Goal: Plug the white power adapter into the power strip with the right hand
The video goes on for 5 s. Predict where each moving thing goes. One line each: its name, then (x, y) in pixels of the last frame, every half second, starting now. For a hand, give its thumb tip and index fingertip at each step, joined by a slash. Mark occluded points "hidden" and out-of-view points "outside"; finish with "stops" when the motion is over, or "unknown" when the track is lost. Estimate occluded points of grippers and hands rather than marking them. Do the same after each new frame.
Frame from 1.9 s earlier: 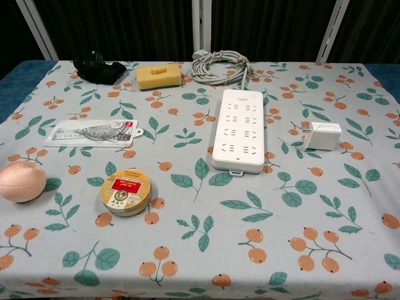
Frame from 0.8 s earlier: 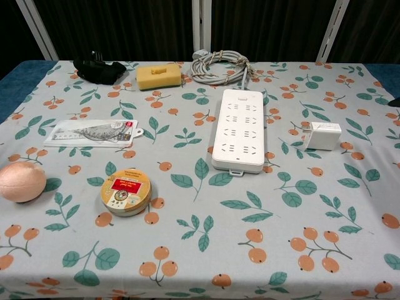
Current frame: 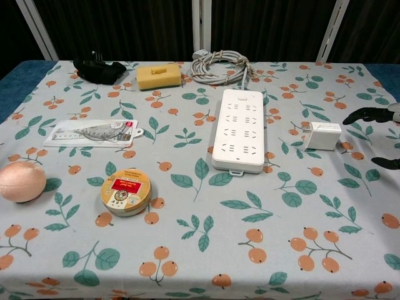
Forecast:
white power adapter: (323, 136) (323, 136) (307, 132) (298, 132) (292, 133) (292, 133) (292, 130) (283, 103) (260, 95) (252, 98) (248, 101)
right robot hand: (371, 159)/(343, 123) (367, 161)/(341, 130) (349, 156)/(321, 125) (343, 140)/(317, 107) (328, 134)/(306, 103) (307, 139)/(293, 116) (300, 134)/(291, 117) (292, 106)/(284, 88) (267, 95)/(259, 79) (256, 98)/(249, 82) (251, 101)/(245, 86)

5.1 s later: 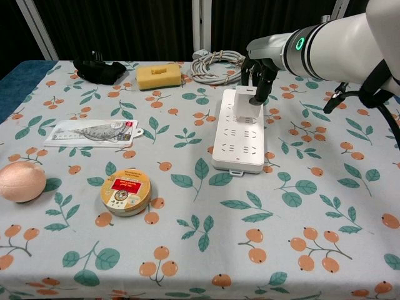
white power adapter: (248, 102) (245, 103) (240, 106) (239, 107) (241, 109) stops
right robot hand: (250, 101)/(244, 86) (248, 103)/(242, 88) (242, 106)/(236, 91) (241, 107)/(235, 91) (244, 110)/(238, 93) (246, 112)/(234, 90) (258, 103)/(240, 69) (246, 72)/(236, 64) (223, 48)/(220, 45) (211, 59)/(209, 55) (201, 68)/(199, 64)

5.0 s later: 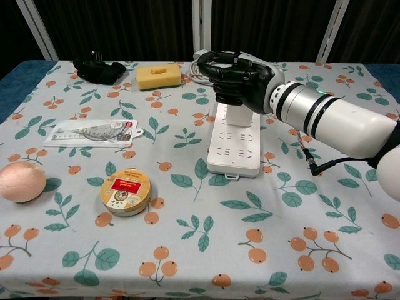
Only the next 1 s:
right robot hand: (201, 68)/(199, 64) (192, 74)/(189, 69) (195, 73)/(193, 69)

